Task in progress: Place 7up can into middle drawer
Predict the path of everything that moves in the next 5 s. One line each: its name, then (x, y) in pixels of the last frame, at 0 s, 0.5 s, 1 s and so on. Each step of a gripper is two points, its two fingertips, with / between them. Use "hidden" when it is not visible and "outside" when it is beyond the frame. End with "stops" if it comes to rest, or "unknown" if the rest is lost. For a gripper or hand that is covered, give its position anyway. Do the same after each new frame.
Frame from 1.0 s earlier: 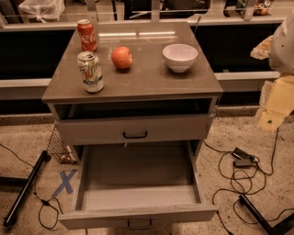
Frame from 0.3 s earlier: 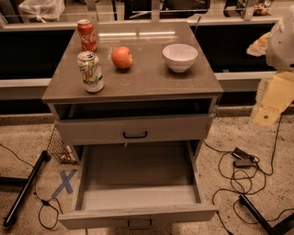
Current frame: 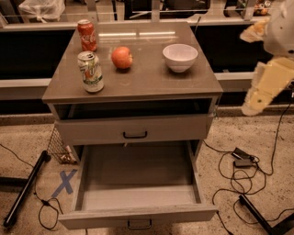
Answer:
white and green 7up can: (90, 72) (90, 72) (90, 72) (90, 72) (90, 72) (90, 72) (90, 72) (88, 69) (88, 64) (90, 81) (93, 98)
robot gripper with yellow fingers: (247, 112)/(241, 37) (196, 77)/(190, 12) (123, 67)/(126, 17) (112, 74)/(115, 25) (101, 77)/(109, 30) (88, 76)/(100, 34) (75, 75)/(87, 45) (74, 71)/(86, 52) (75, 65)/(86, 47) (77, 83)/(88, 62) (79, 102)/(89, 78)

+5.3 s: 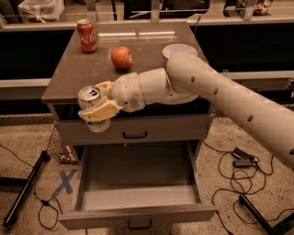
white and green 7up can: (94, 109) (93, 111) (94, 138) (97, 163) (102, 171) (108, 171) (111, 174) (113, 179) (113, 182) (115, 182) (116, 182)
robot gripper with yellow fingers: (80, 114)/(90, 88) (79, 115)/(89, 89) (81, 144)/(91, 119) (85, 171)/(90, 146) (91, 179)/(94, 156) (99, 178)/(101, 158) (102, 181)/(105, 162) (104, 185)/(107, 168) (105, 189)/(107, 171) (107, 194)/(109, 166) (110, 200)/(111, 162)

